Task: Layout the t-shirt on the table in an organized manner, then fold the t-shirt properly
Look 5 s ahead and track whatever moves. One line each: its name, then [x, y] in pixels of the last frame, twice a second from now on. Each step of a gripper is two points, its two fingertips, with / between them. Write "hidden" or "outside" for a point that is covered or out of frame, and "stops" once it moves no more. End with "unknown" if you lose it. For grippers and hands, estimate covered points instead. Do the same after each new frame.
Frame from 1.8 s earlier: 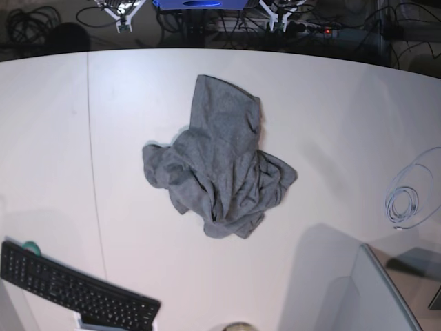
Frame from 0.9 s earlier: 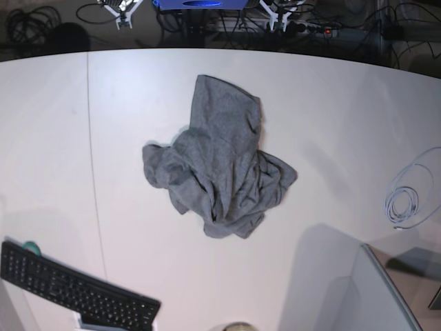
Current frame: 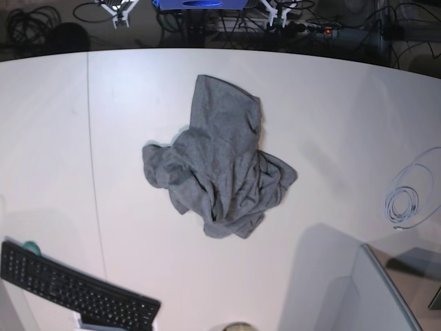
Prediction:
grey t-shirt: [220, 164] [220, 164] [220, 164] [220, 164] [220, 164] [220, 164] [220, 164] [220, 164] [220, 164] [220, 163] [203, 151]
robot's left gripper: outside outside outside outside [328, 21]/[328, 21] [345, 60]/[344, 60] [354, 59]/[334, 60] [366, 60]/[337, 61] [370, 69]/[341, 71] [371, 69]/[342, 72] [361, 77]/[333, 80]
robot's right gripper: outside outside outside [92, 8]/[92, 8] [115, 60]/[114, 60] [184, 102]/[163, 105] [200, 117]/[168, 116] [185, 158]/[153, 156] [185, 156]/[153, 155] [198, 139]/[197, 139] [140, 125]/[139, 124]

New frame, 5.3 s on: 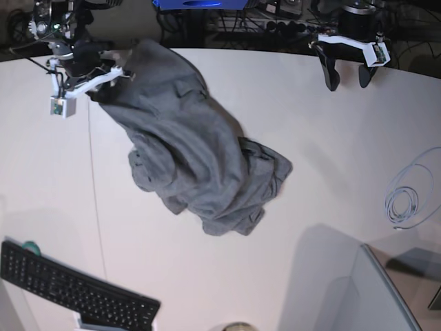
grey t-shirt: [193, 143] [177, 146] [176, 145] [176, 145] [176, 145] [201, 139] [221, 134] [223, 131] [222, 129] [197, 134] [166, 140]
robot's left gripper: [360, 85]/[332, 88] [277, 144]/[270, 143] [270, 133]/[251, 130] [262, 137]/[244, 136] [251, 140]/[244, 140] [325, 149]/[324, 149] [315, 85]/[314, 85] [332, 84]/[303, 76] [354, 146]/[305, 135] [304, 148]/[304, 148] [271, 139]/[271, 139]
robot's right gripper: [100, 104]/[98, 104] [66, 112]/[65, 111] [62, 114]/[60, 113] [62, 114]/[61, 113] [63, 114]/[62, 114] [68, 123]/[67, 122] [80, 95]/[79, 94] [82, 92]/[81, 92] [72, 106]/[71, 106] [50, 145]/[49, 145] [52, 267]/[51, 266]

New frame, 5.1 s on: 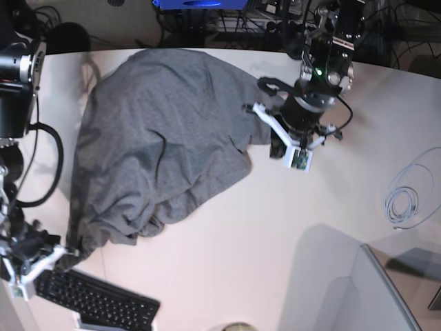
grey t-shirt: [160, 141] [162, 141] [163, 141] [136, 139] [115, 137] [109, 137] [102, 139] [97, 140] [97, 140] [97, 141] [101, 147]
robot's left gripper: [273, 154]/[273, 154] [308, 154]/[295, 154] [308, 150]/[308, 150] [321, 136]/[321, 136] [320, 120]/[320, 120] [307, 119]/[288, 114] [304, 118]/[278, 112] [219, 157]/[193, 147] [184, 174]/[159, 169] [157, 159]/[141, 154] [200, 179]/[199, 179]
robot's right gripper: [58, 272]/[50, 270] [50, 162]/[21, 153] [129, 103]/[128, 104] [69, 112]/[68, 112] [12, 155]/[2, 153] [50, 96]/[24, 86] [48, 86]/[47, 86] [17, 100]/[16, 100] [17, 101]/[16, 101] [17, 100]/[16, 100] [12, 137]/[11, 137]

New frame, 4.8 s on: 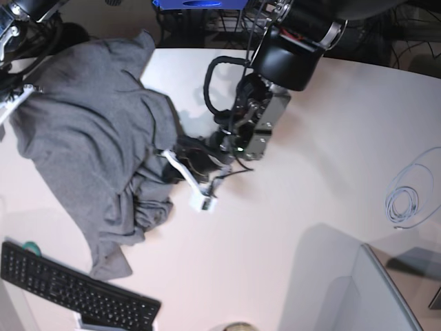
grey t-shirt: [98, 141] [107, 157] [110, 146] [109, 143] [109, 143] [125, 145] [155, 151] stops
robot's left gripper: [170, 179]/[169, 179] [210, 125]/[209, 125] [216, 87]/[213, 87] [253, 132]/[211, 130] [208, 156]/[172, 161] [247, 183]/[246, 184] [306, 154]/[305, 154] [294, 102]/[292, 102] [321, 94]/[288, 93] [276, 182]/[276, 182] [239, 164]/[238, 164]
robot's right gripper: [19, 106]/[18, 106] outside outside outside outside [12, 126]/[11, 126] [40, 165]/[39, 165] [29, 135]/[29, 134] stops

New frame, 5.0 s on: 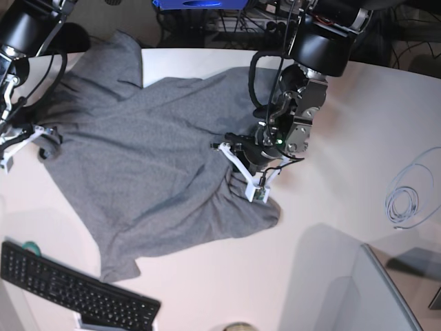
grey t-shirt: [158, 152] [181, 152] [193, 152] [193, 152] [193, 152] [193, 152] [192, 151] [192, 151] [192, 151] [191, 151] [187, 152]
robot's left gripper: [239, 164]/[238, 164] [315, 160]/[314, 160] [333, 186]/[332, 186] [344, 162]/[344, 162] [374, 79]/[347, 83] [363, 73]/[338, 77] [355, 81]/[335, 86] [337, 82]/[336, 82] [340, 81]/[339, 82] stops
robot's right gripper: [29, 131]/[28, 131] [34, 133]/[33, 133] [40, 155]/[39, 155] [28, 160]/[9, 153] [36, 156]/[14, 148] [36, 156]/[14, 148] [38, 154]/[16, 146] [43, 105]/[25, 98] [53, 110]/[35, 106] [61, 120]/[44, 115] [43, 100]/[42, 99]

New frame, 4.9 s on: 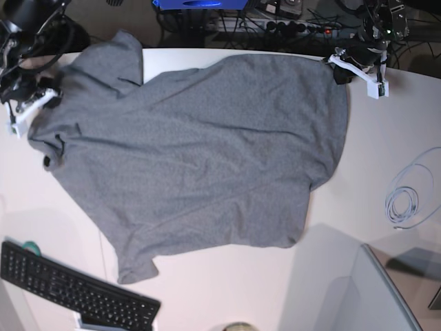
grey t-shirt: [190, 150] [172, 157] [155, 249] [154, 256] [165, 206] [169, 186] [167, 185] [167, 185] [167, 185] [166, 184] [163, 180]
robot's left gripper: [339, 81]/[338, 81] [341, 135]/[340, 135] [303, 293]/[302, 293] outside [315, 153]/[314, 153] [314, 120]/[313, 120] [313, 112]/[312, 112] [337, 126]/[305, 121] [385, 109]/[349, 111] [347, 95]/[312, 94] [330, 95]/[300, 100]
robot's right gripper: [54, 106]/[53, 106] [24, 131]/[22, 131] [20, 279]/[18, 279] outside [44, 149]/[42, 149] [41, 123]/[39, 123] [30, 120]/[13, 116] [49, 88]/[28, 88] [54, 77]/[33, 75] [41, 68]/[39, 68] [39, 72]/[37, 71]

